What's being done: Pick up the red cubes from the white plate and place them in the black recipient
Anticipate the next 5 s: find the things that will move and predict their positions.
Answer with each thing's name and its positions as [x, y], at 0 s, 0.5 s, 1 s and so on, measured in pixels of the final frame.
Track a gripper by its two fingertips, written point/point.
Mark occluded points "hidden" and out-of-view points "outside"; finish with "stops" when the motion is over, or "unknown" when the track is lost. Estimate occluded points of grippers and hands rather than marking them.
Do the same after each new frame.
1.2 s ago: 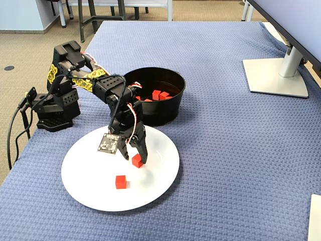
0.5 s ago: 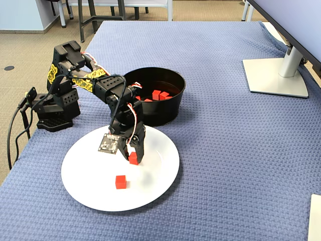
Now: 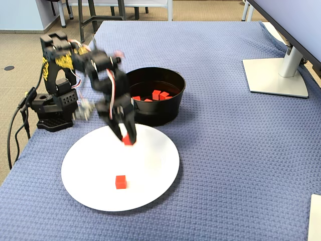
red cube: [129, 140] [149, 81] [158, 99] stops
red cube: [121, 182] [121, 182] [121, 182] [121, 182] [121, 182] [120, 182] [118, 183] [116, 166] [134, 118] [157, 89] [156, 93]
gripper: [125, 144]/[127, 144] [149, 81]/[151, 80] [136, 101]/[151, 94] [108, 168]/[127, 163] [110, 180]/[127, 176] [113, 187]/[126, 185] [112, 186]/[120, 185] [113, 183]/[114, 183] [138, 101]/[139, 100] [143, 79]/[157, 69] [113, 114]/[115, 113]

